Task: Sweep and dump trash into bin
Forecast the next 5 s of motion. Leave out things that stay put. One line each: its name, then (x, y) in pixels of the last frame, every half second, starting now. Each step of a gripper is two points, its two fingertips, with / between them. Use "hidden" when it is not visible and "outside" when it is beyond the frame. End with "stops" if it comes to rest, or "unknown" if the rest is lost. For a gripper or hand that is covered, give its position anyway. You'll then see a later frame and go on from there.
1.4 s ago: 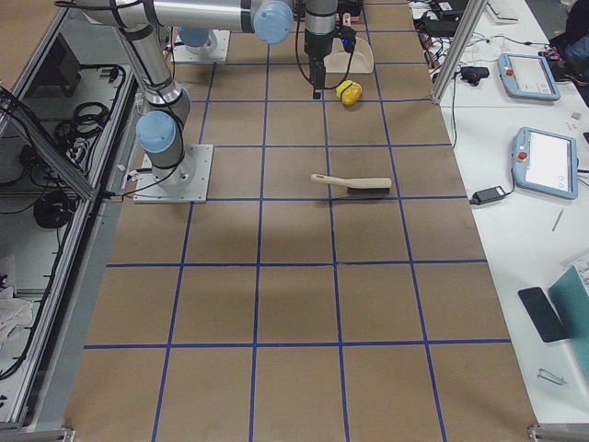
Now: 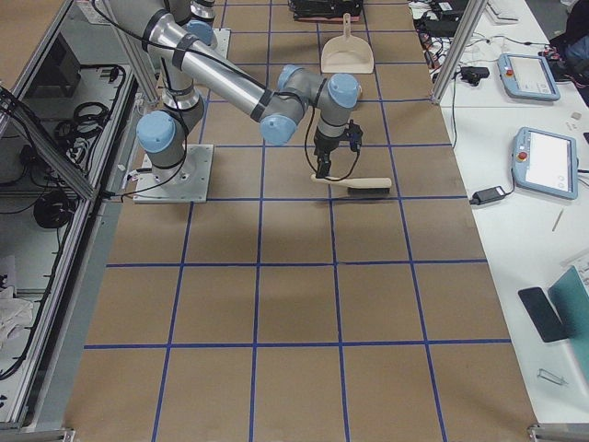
cream hand brush with black bristles: (354, 184) (354, 184) (354, 184) (354, 184) (354, 184) (354, 184) (354, 184) (355, 179) (355, 163) (356, 147) (353, 133)
robot's left gripper: (353, 15)/(334, 16) (354, 19)/(336, 20) (354, 22)/(336, 23) (353, 24)/(335, 25) (353, 26)/(337, 27) (352, 28)/(338, 29) (349, 29)/(342, 30) stops
robot's right gripper: (317, 156)/(318, 177) (323, 167)/(324, 188) (323, 174)/(324, 193) (324, 176)/(324, 192) (327, 176)/(327, 190) (326, 178)/(326, 191) (327, 180)/(327, 189) (327, 181)/(327, 187) (330, 173)/(330, 179) (332, 147)/(332, 153) (327, 123)/(327, 129)

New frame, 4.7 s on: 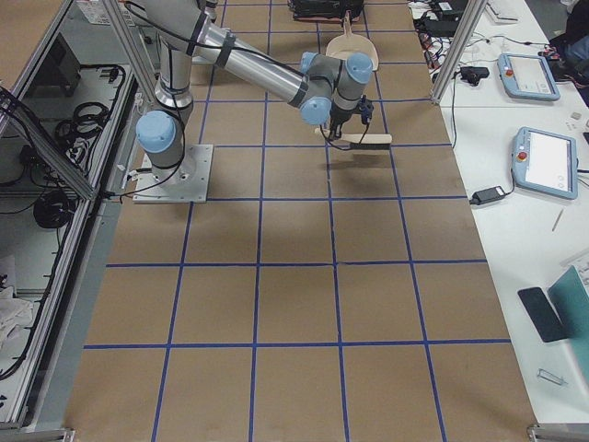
cream hand brush with black bristles: (356, 139) (350, 127) (344, 116) (337, 104) (338, 94) (340, 85) (341, 76) (341, 70) (339, 61) (337, 52) (335, 45)
yellow-green sponge: hidden hidden hidden (344, 87) (346, 82) (347, 76) (349, 70) (350, 64) (351, 61) stops
yellow potato-like lump: hidden hidden hidden (352, 93) (355, 87) (359, 81) (362, 76) (365, 70) (366, 67) stops
robot's right gripper: (330, 134)/(330, 140) (324, 116)/(323, 121) (316, 101)/(315, 106) (312, 94)/(310, 99) (312, 88)/(311, 93) (315, 77)/(314, 82) (317, 68)/(315, 73) (317, 61)/(315, 66) (316, 52)/(314, 57) (312, 43)/(310, 48) (312, 39)/(310, 43)

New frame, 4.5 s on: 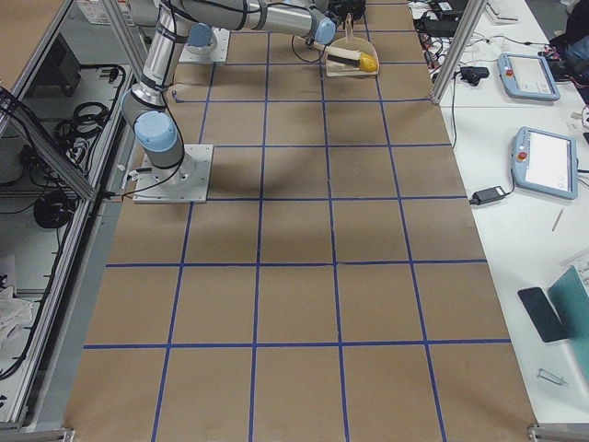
cream hand brush with black bristles: (337, 52) (335, 45) (338, 48) (349, 69) (361, 91) (360, 128) (357, 164) (355, 174) (353, 181) stops
beige dustpan: (352, 53) (352, 53) (353, 51) (356, 43) (359, 35) (357, 18) (353, 3) hidden hidden hidden hidden
yellow-green sponge: (351, 59) (351, 59) (351, 59) hidden hidden hidden (351, 2) hidden hidden hidden hidden
yellow potato-like lump: (367, 64) (367, 63) (368, 60) (371, 52) (375, 45) (373, 23) (370, 2) hidden hidden hidden hidden
robot's left gripper: (351, 30)/(344, 31) (351, 30)/(344, 31) (351, 30)/(344, 30) (352, 29)/(346, 29) (353, 18)/(346, 19) outside outside outside outside outside outside
robot's right gripper: (312, 44)/(310, 48) (312, 39)/(310, 44) (310, 32)/(308, 36) (321, 46)/(319, 51) (335, 79)/(334, 84) (331, 127)/(330, 133) (328, 158)/(328, 164) (327, 172)/(327, 178) (325, 177)/(325, 183) stops

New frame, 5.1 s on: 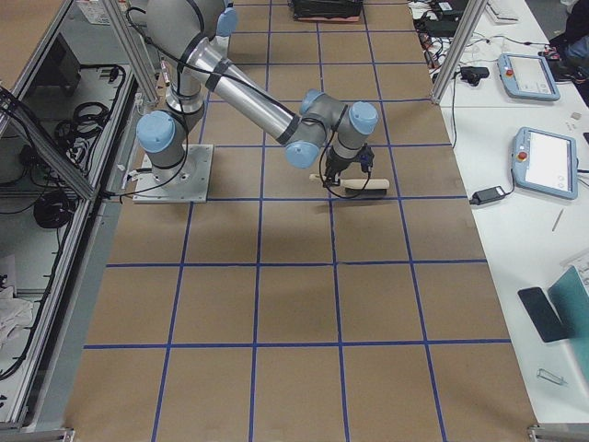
robot's right gripper: (325, 180)/(325, 186) (325, 181)/(325, 187) (326, 178)/(326, 190) (329, 171)/(329, 191) (343, 159)/(345, 180) (340, 117)/(341, 138) (334, 87)/(336, 106) (329, 80)/(331, 99) (325, 82)/(327, 101) (324, 75)/(325, 94) (323, 75)/(324, 94)

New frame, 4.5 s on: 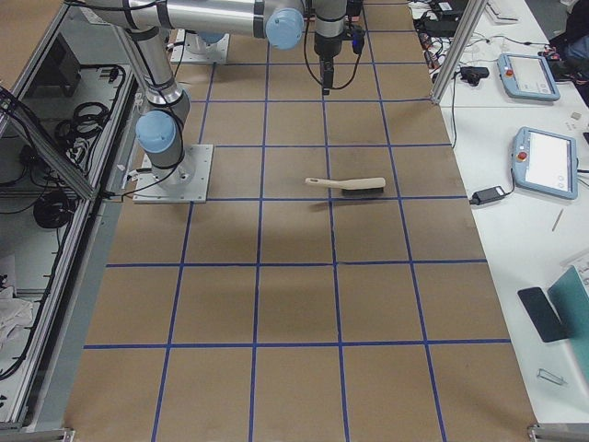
beige dustpan: hidden hidden hidden (357, 24) (355, 34) (353, 46) (352, 55) stops
robot's left gripper: outside outside outside outside (360, 22)/(353, 22) (359, 28)/(352, 27) (356, 29)/(349, 29) (364, 23)/(350, 23) (364, 0)/(350, 3) outside outside

